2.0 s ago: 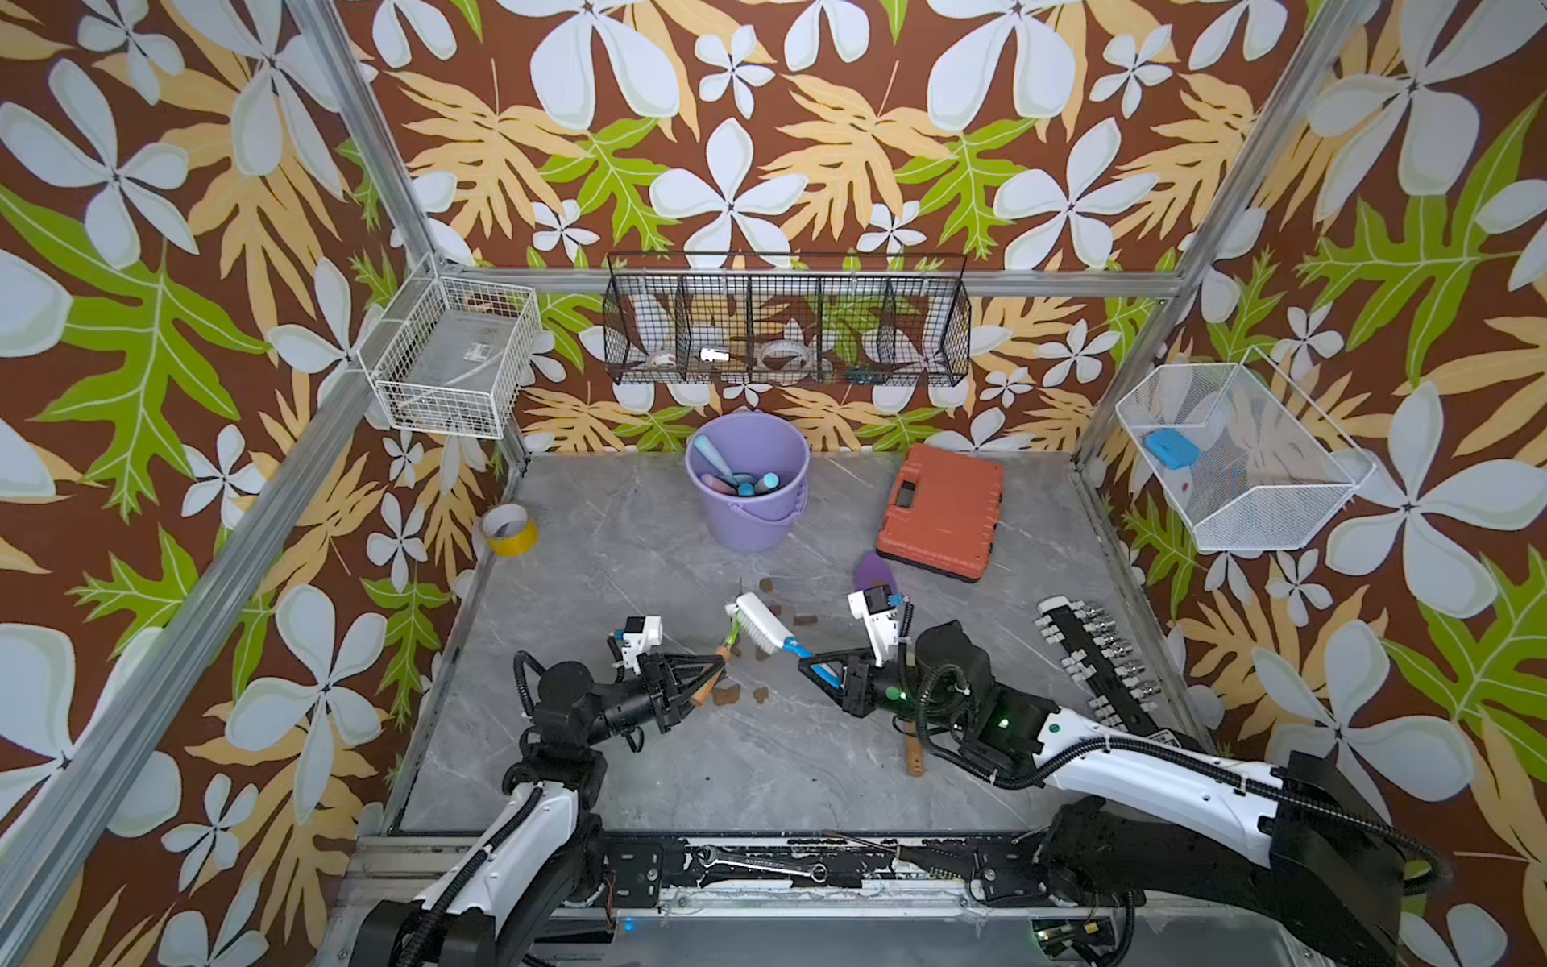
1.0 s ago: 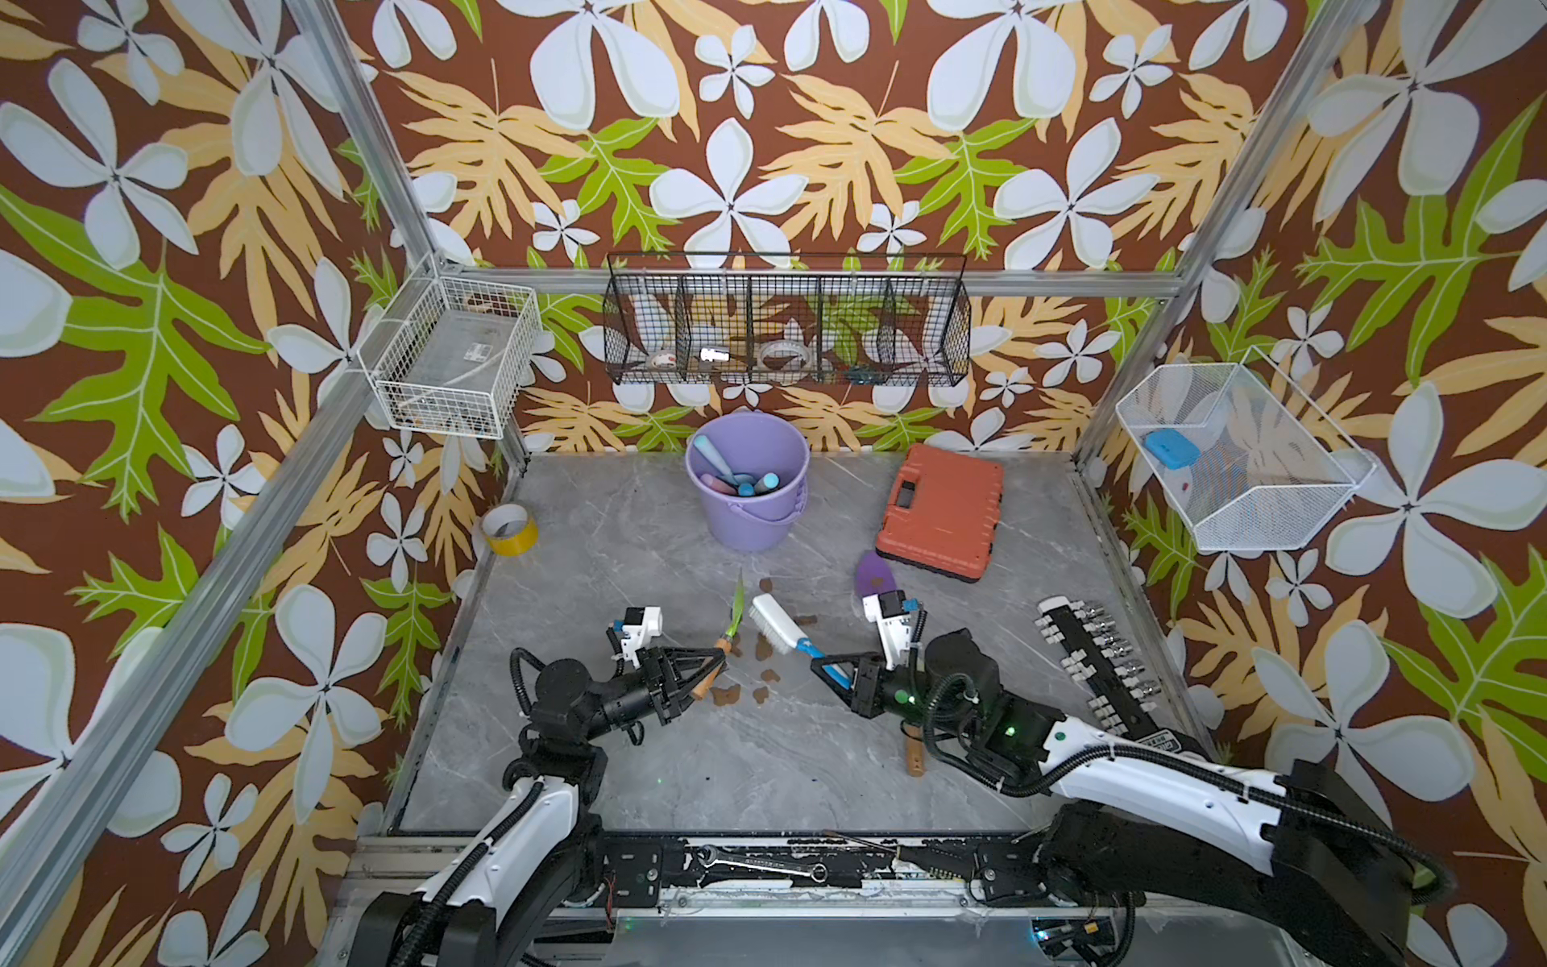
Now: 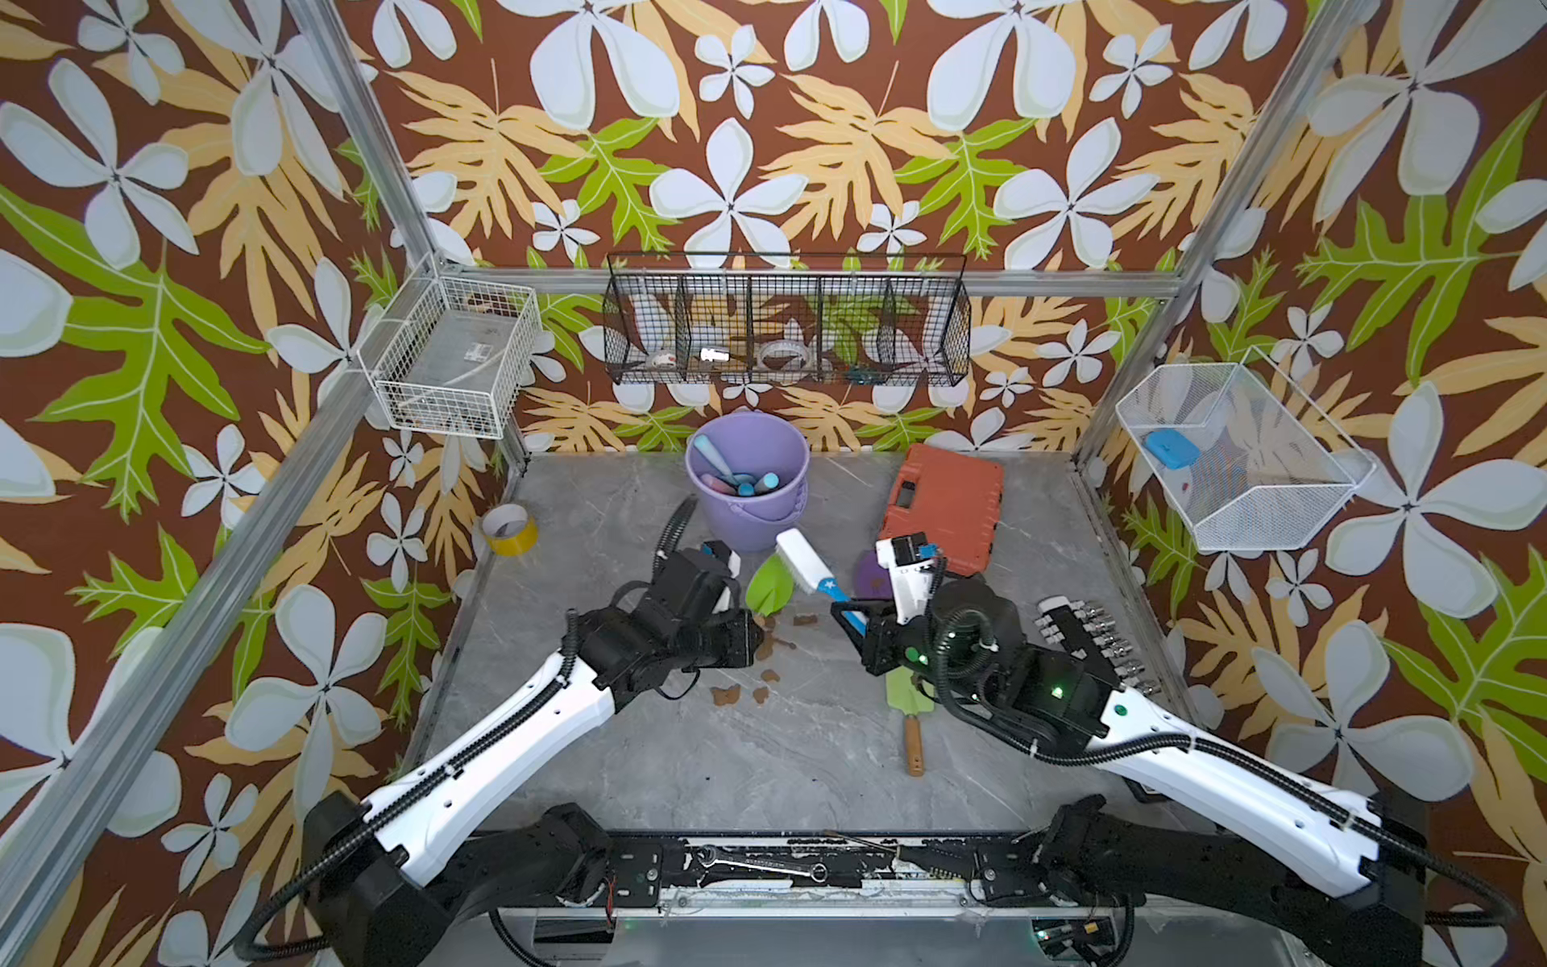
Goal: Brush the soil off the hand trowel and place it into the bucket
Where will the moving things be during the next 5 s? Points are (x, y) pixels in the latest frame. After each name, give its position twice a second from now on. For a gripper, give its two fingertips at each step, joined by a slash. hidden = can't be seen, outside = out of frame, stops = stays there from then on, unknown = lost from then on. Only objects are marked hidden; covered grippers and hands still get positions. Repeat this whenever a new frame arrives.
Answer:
bright green trowel with wooden handle: (757, 607) (747, 619) (747, 609) (728, 520) (736, 486) stops
blue and white brush: (822, 583) (776, 636) (776, 621) (856, 566) (870, 574) (875, 573) (906, 583) (962, 602) stops
robot's left gripper: (748, 636)/(760, 636) (716, 659)/(729, 663) (713, 649)/(727, 653) (705, 571)/(718, 574) (730, 468)/(742, 470) (721, 461)/(748, 465) (773, 544)/(799, 548) (881, 680)/(916, 688) (896, 721)/(929, 734) (897, 731)/(929, 744) (896, 742)/(919, 754)
robot's right gripper: (833, 609)/(840, 606) (783, 651)/(789, 648) (778, 629)/(784, 626) (863, 584)/(870, 583) (875, 594)/(882, 593) (883, 590)/(889, 589) (914, 600)/(922, 600) (963, 620)/(970, 622) stops

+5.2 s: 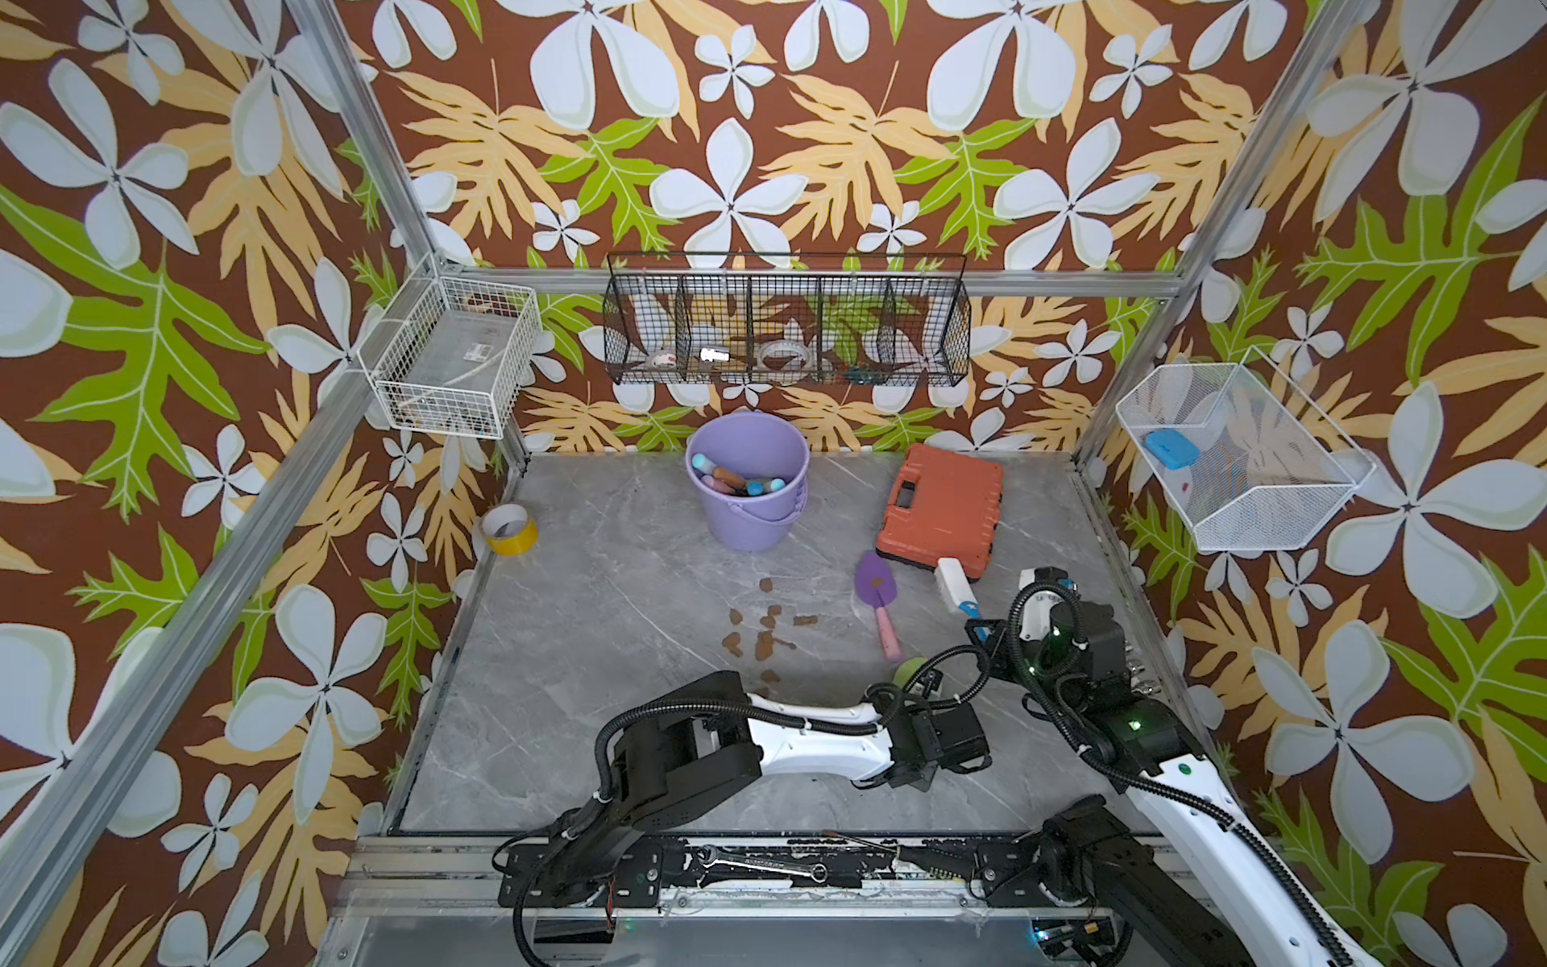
pale green trowel with wooden handle: (916, 708) (897, 716) (776, 655) (777, 639) (751, 638) (728, 640) (728, 643) (740, 624) (757, 600) stops
blue and white brush: (967, 607) (962, 600) (900, 587) (879, 564) (825, 596) (768, 629) (757, 643) (809, 630) (875, 612) (846, 597) (825, 603)
robot's left gripper: (893, 743)/(909, 752) (866, 739)/(879, 747) (731, 685)/(745, 688) (776, 695)/(782, 692) (712, 663)/(726, 664) (703, 675)/(717, 677) (700, 678)/(714, 681) (709, 678)/(723, 680) (754, 641)/(759, 637) (751, 633)/(750, 627) (752, 630)/(750, 624)
robot's right gripper: (968, 625)/(975, 627) (965, 621)/(972, 623) (900, 616)/(906, 616) (891, 582)/(896, 583) (860, 613)/(866, 612) (775, 653)/(782, 650) (781, 648)/(788, 644) (817, 622)/(823, 620) (879, 635)/(886, 635) (861, 620)/(863, 621) (830, 618)/(832, 617)

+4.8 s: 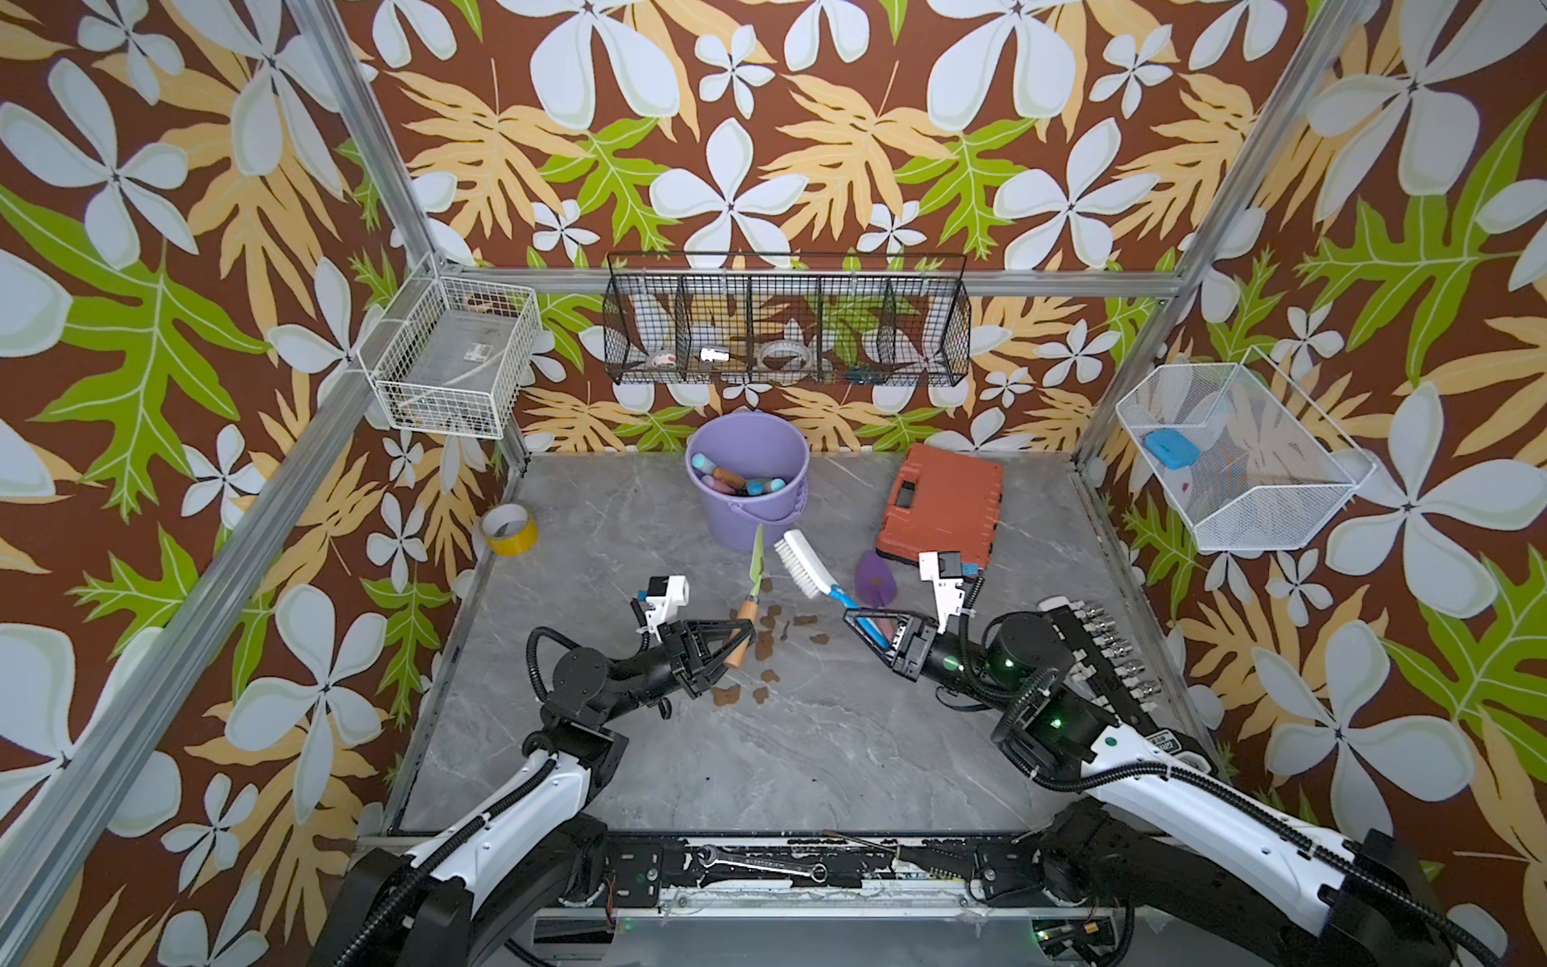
pale green trowel with wooden handle: (749, 595) (747, 592) (749, 600) (749, 598) (751, 604) (754, 616) (757, 629) (751, 639) (741, 635) (737, 570) (749, 479)
blue and white brush: (832, 590) (815, 624) (817, 595) (812, 591) (818, 587) (832, 582) (846, 578) (781, 645) (792, 610) (836, 587) (863, 587)
robot's left gripper: (751, 630)/(750, 624) (749, 627)/(747, 622) (750, 631)/(750, 625) (750, 628)/(750, 621) (752, 623)/(750, 617) (753, 620)/(753, 614) (737, 663)/(750, 665) (712, 671)/(726, 676) (712, 679)/(726, 685) (704, 635)/(718, 638) (732, 512)/(746, 515)
robot's right gripper: (845, 615)/(847, 615) (828, 643)/(832, 643) (831, 620)/(834, 619) (813, 626)/(816, 625) (826, 621)/(830, 620) (825, 643)/(829, 642) (855, 602)/(862, 601) (781, 658)/(788, 655) (775, 635)/(781, 632) (838, 610)/(845, 609) (871, 609)/(878, 609)

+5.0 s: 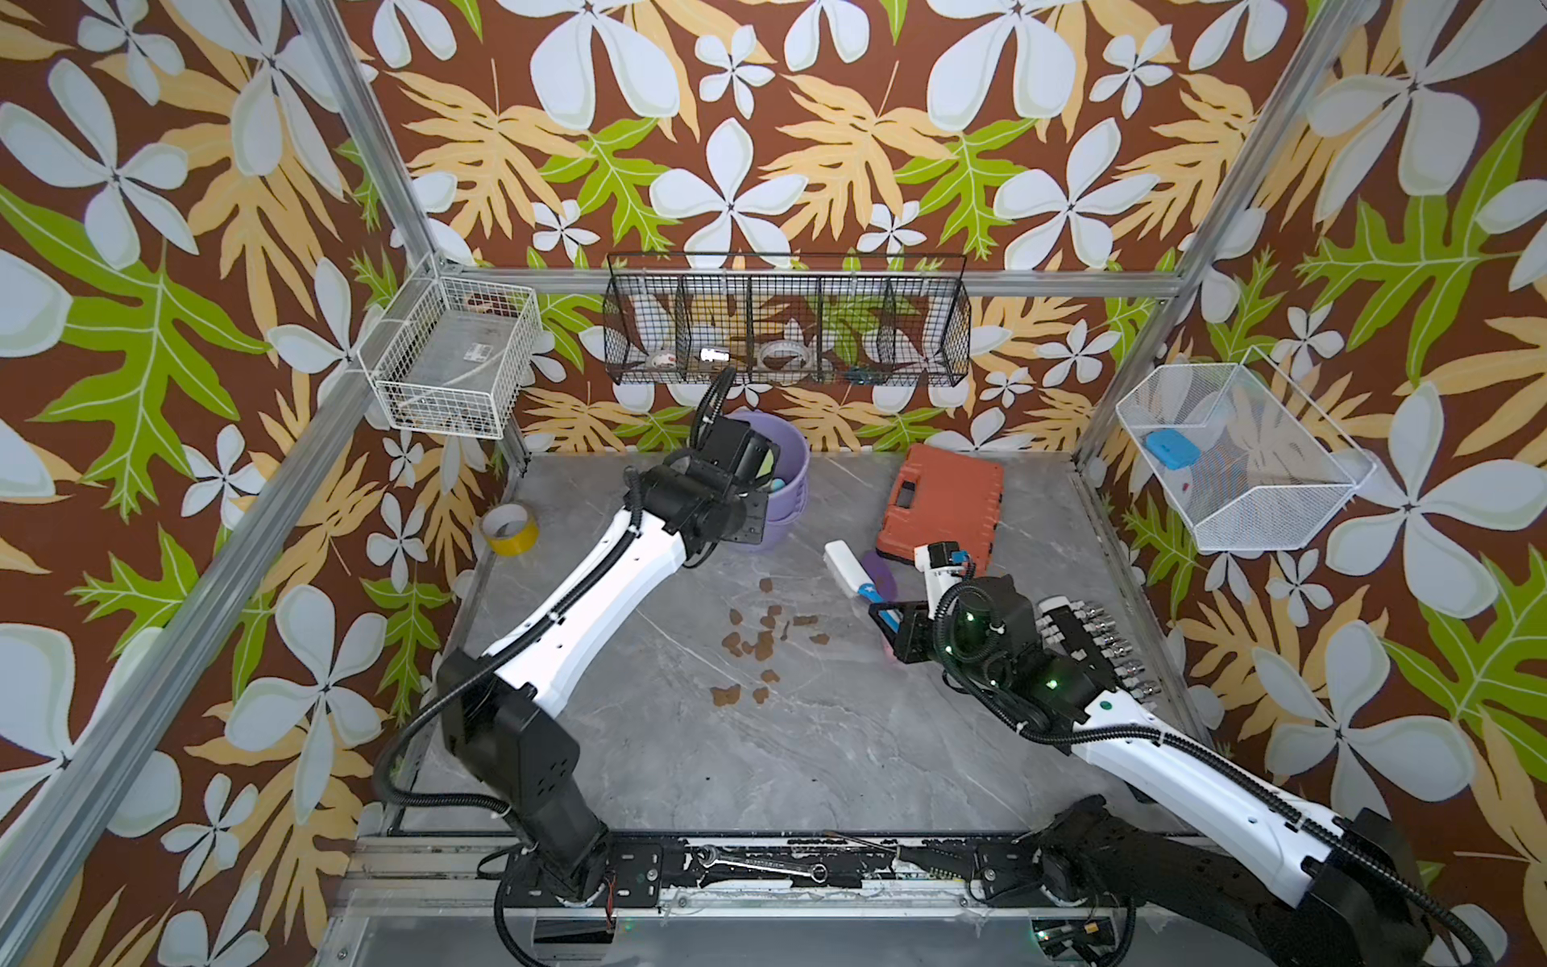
purple trowel with pink handle: (877, 600) (877, 600) (877, 600) (877, 600) (877, 600) (881, 600) (884, 600) (886, 600) (873, 597) (810, 648) (783, 658)
blue and white brush: (863, 587) (871, 589) (886, 580) (953, 584) (973, 583) (976, 585) (976, 585) (976, 585) (971, 583) (877, 617) (829, 641)
robot's left gripper: (732, 512)/(746, 515) (737, 492)/(750, 494) (709, 498)/(748, 500) (829, 609)/(868, 613) (875, 623)/(914, 627) (871, 635)/(904, 640) (869, 631)/(894, 637) (875, 636)/(893, 640) (854, 630)/(866, 634) (781, 676)/(794, 682) (746, 690)/(760, 696)
robot's right gripper: (871, 610)/(878, 609) (878, 613)/(884, 613) (888, 604)/(895, 604) (968, 604)/(975, 607) (971, 605)/(978, 608) (975, 606)/(982, 608) (974, 607)/(981, 610) (974, 607)/(981, 610) (973, 606)/(980, 608) (887, 637)/(894, 636) (843, 656)/(851, 653)

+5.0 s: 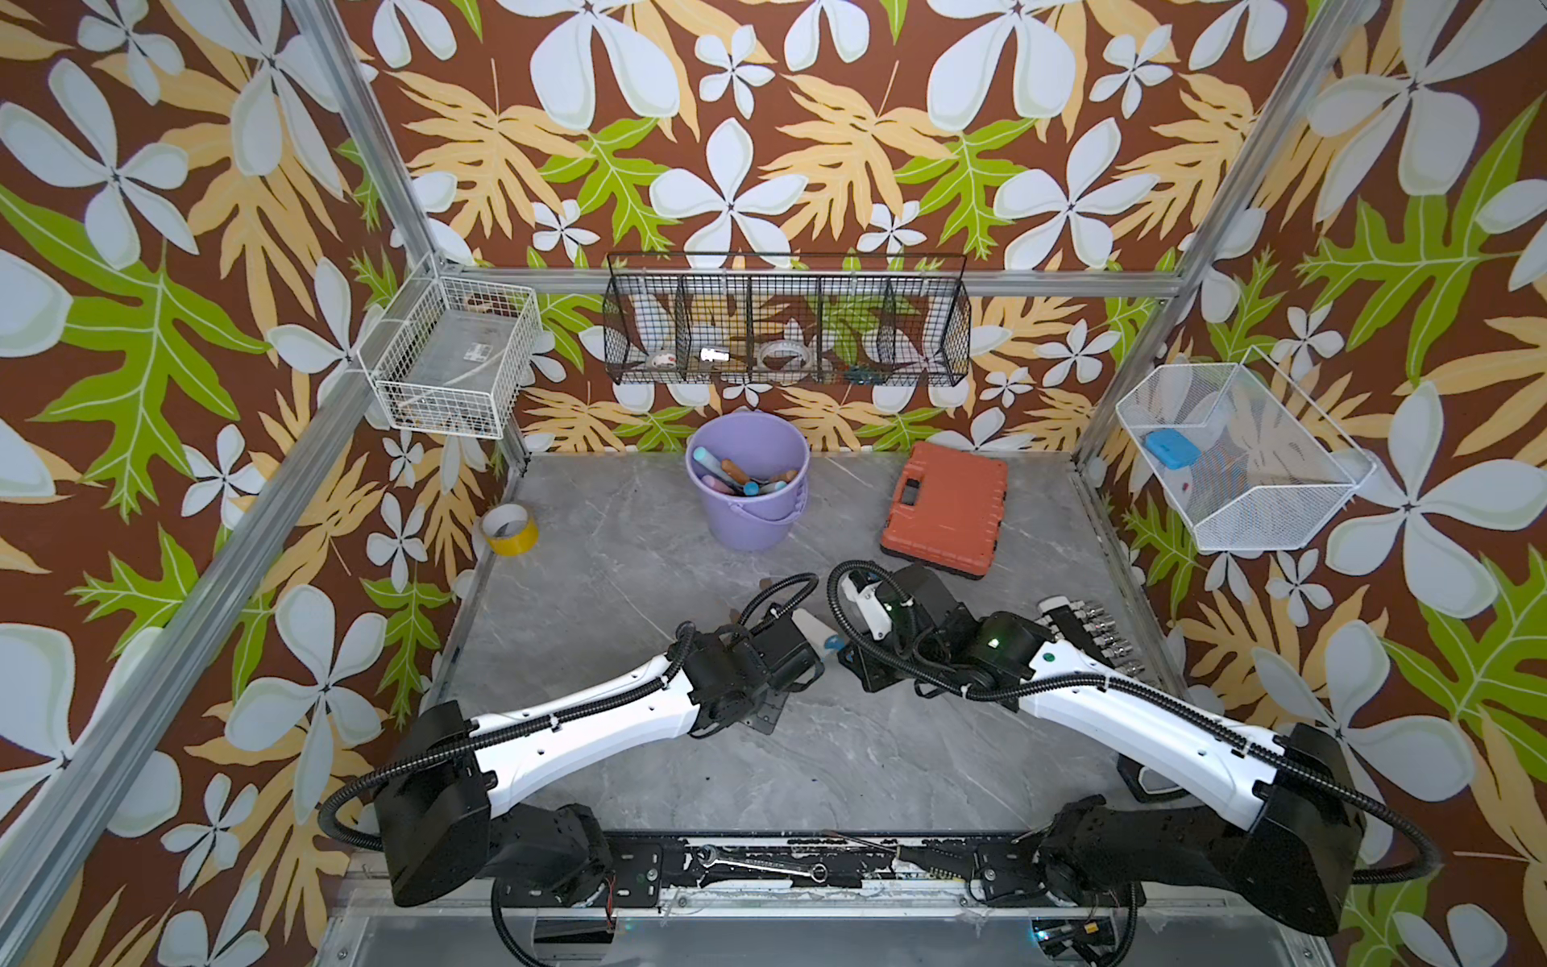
purple trowel with pink handle: (783, 658) (777, 658) (779, 651) (778, 643) (768, 630) (775, 625) (776, 620) (776, 619) (774, 603) (770, 605) (770, 587)
blue and white brush: (829, 641) (819, 639) (815, 633) (809, 640) (848, 589) (856, 596) (852, 615) (847, 619) (858, 627) (841, 627) (843, 612)
robot's left gripper: (746, 690)/(760, 696) (731, 696)/(745, 702) (744, 687)/(758, 693) (749, 681)/(763, 687) (744, 660)/(757, 660) (763, 659)/(762, 652) (764, 652)/(763, 646) (765, 654)/(764, 647) (763, 636)/(764, 630) (760, 645)/(763, 639) (762, 597)/(770, 592)
robot's right gripper: (843, 656)/(851, 653) (810, 671)/(817, 667) (799, 669)/(805, 666) (802, 659)/(808, 656) (874, 604)/(881, 603) (875, 611)/(879, 611) (862, 638)/(866, 637) (857, 637)/(862, 637) (864, 663)/(869, 663) (845, 636)/(850, 636) (876, 608)/(881, 607)

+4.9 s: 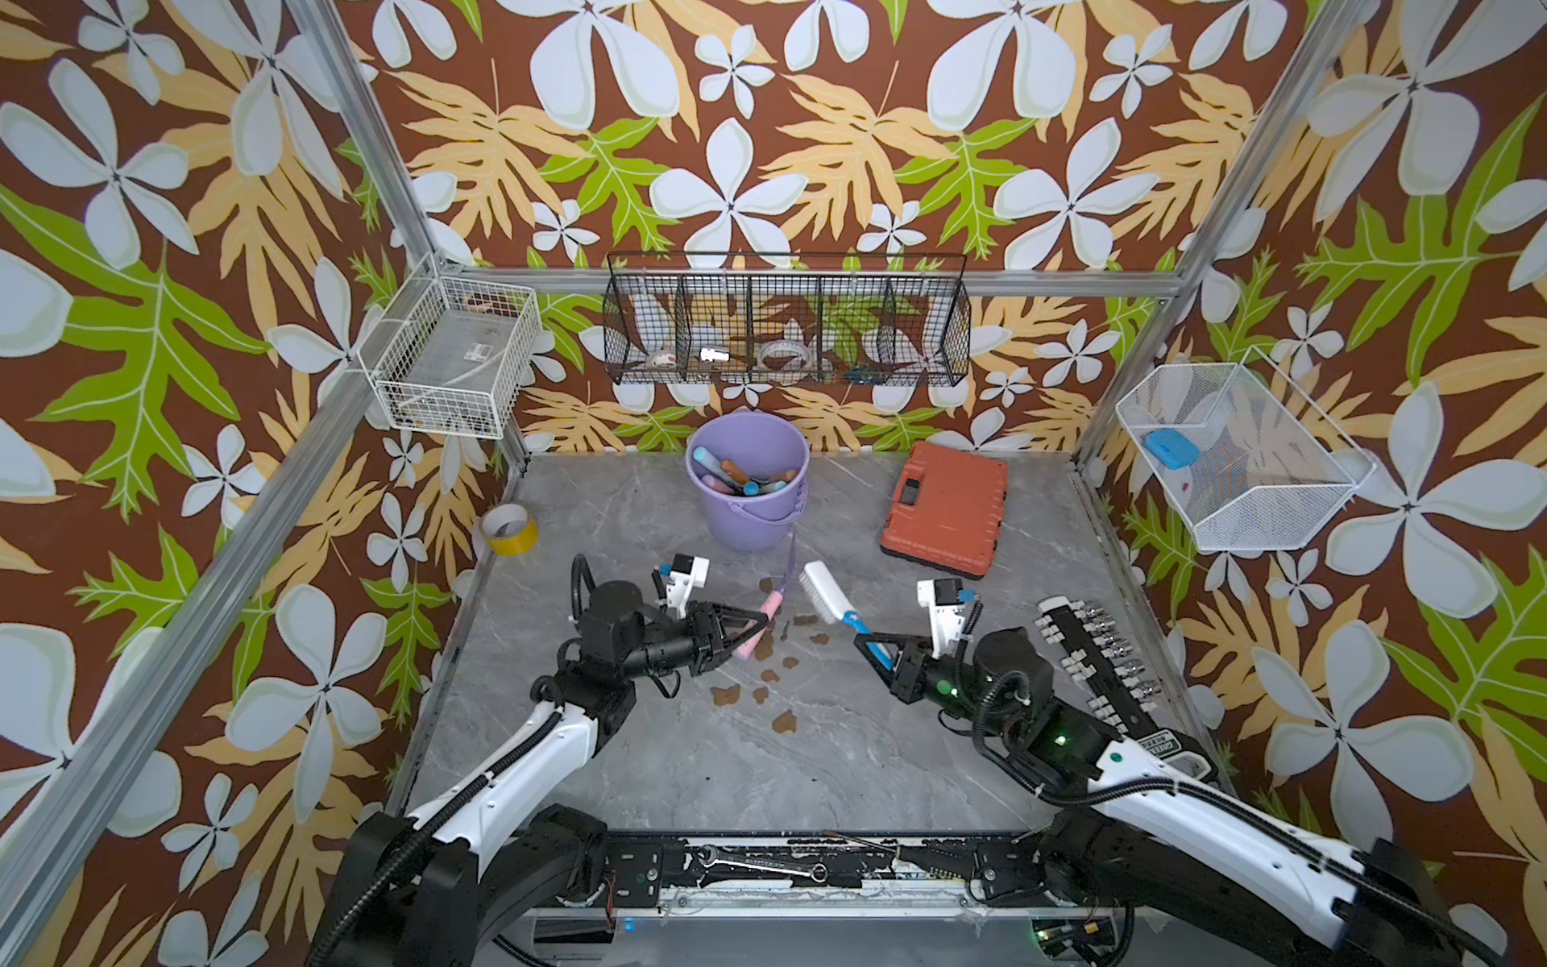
purple trowel with pink handle: (773, 590) (757, 578) (757, 607) (750, 561) (752, 496) (778, 462) stops
blue and white brush: (848, 616) (819, 592) (795, 597) (821, 590) (844, 592) (851, 592) (863, 592) (898, 622) (913, 642) (917, 651) (921, 651)
robot's left gripper: (762, 622)/(765, 617) (727, 634)/(742, 637) (713, 656)/(728, 661) (716, 659)/(730, 665) (714, 553)/(729, 556) (741, 483)/(755, 486) (732, 467)/(768, 471) (694, 573)/(740, 572) (663, 637)/(705, 630) stops
robot's right gripper: (858, 637)/(863, 637) (829, 614)/(836, 612) (806, 616)/(813, 614) (807, 618)/(814, 616) (851, 610)/(858, 609) (860, 611)/(867, 610) (872, 613)/(880, 613) (908, 639)/(916, 639) (907, 659)/(915, 659) (915, 669)/(923, 670) (902, 662)/(931, 666)

